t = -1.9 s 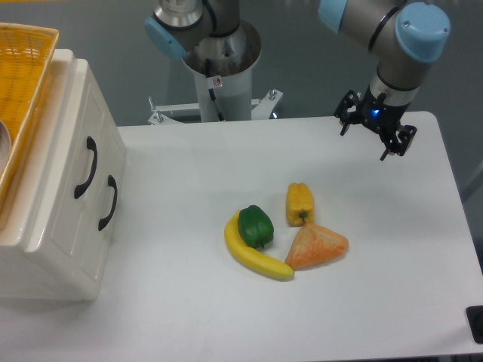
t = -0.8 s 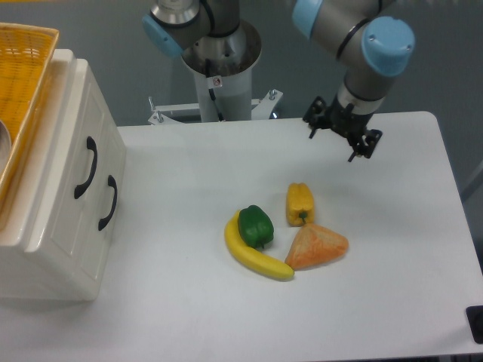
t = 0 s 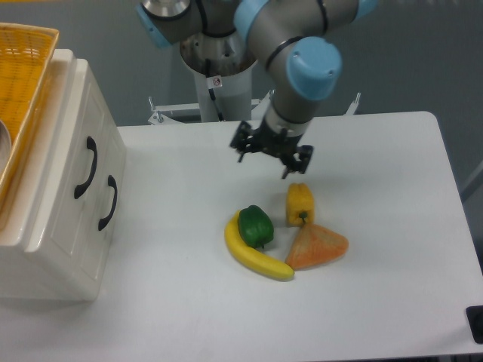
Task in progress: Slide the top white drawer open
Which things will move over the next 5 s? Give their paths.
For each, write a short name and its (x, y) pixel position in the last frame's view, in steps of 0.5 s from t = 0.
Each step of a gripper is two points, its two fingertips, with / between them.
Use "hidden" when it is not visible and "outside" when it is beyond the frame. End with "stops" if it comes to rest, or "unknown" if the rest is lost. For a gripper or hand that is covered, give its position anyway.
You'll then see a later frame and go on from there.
gripper: (283, 174)/(243, 159) (238, 180)/(197, 170) (200, 180)/(157, 172) (174, 182)/(130, 172) (155, 183)/(110, 171) (145, 180)/(100, 171) (137, 179)/(92, 169) stops

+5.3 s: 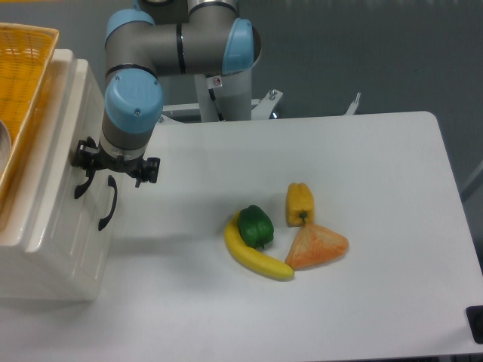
white drawer with black handle: (68, 164) (70, 165) (74, 165) (79, 166) (83, 167) (87, 167) (92, 167) (97, 167) (102, 167) (106, 167) (108, 167)
gripper: (136, 182)/(92, 173) (139, 183)/(95, 174) (146, 184)/(102, 175) (157, 185)/(113, 177) (168, 188)/(124, 178) (174, 188)/(131, 177) (186, 190)/(143, 178) (197, 191)/(155, 178) (211, 188)/(169, 175) (220, 188)/(178, 175) (224, 188)/(182, 175)

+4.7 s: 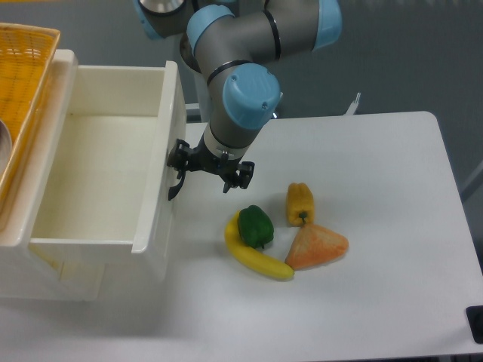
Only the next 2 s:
gripper: (224, 188)/(182, 175) (223, 189)/(181, 176) (224, 185)/(182, 173) (223, 185)/(181, 172) (245, 189)/(202, 176)

